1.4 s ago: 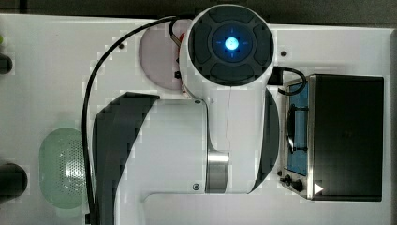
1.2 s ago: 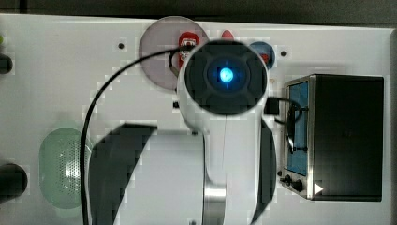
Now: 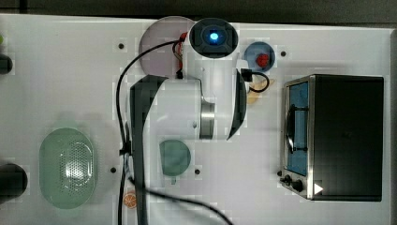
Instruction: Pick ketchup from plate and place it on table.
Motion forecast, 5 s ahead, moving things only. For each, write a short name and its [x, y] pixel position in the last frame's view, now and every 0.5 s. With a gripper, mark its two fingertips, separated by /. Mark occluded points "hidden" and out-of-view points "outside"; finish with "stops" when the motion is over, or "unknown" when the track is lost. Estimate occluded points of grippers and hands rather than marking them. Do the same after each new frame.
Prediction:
red ketchup bottle: [188, 54] [188, 54] [188, 54] [188, 54] hidden hidden hidden hidden [221, 86] hidden hidden
gripper: [212, 111]/[189, 88] [211, 93]/[185, 78] [209, 70]/[181, 63] [209, 70]/[184, 67] [202, 65]/[178, 64] [199, 57]/[181, 55] [200, 60]/[182, 57] [212, 63]/[187, 59] [236, 91]/[211, 85] [223, 134]/[204, 128] [220, 138]/[202, 132]

